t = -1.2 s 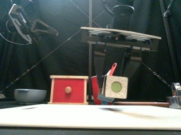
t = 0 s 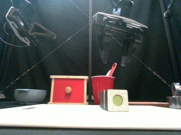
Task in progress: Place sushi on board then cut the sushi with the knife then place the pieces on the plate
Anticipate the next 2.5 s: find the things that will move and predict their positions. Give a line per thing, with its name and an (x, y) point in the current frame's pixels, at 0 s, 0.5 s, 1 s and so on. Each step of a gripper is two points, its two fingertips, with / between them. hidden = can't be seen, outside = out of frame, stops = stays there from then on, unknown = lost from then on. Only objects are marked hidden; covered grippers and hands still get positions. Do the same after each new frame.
robot's left gripper: (53, 34)/(53, 34) (53, 35)/(53, 35) (53, 38)/(53, 38) (52, 42)/(52, 42) (50, 45)/(50, 45) (50, 45)/(50, 45)
robot's right gripper: (103, 58)/(121, 61) (106, 44)/(116, 50) (109, 51)/(116, 58) (108, 60)/(115, 66) (107, 63)/(114, 70) (106, 65)/(113, 71)

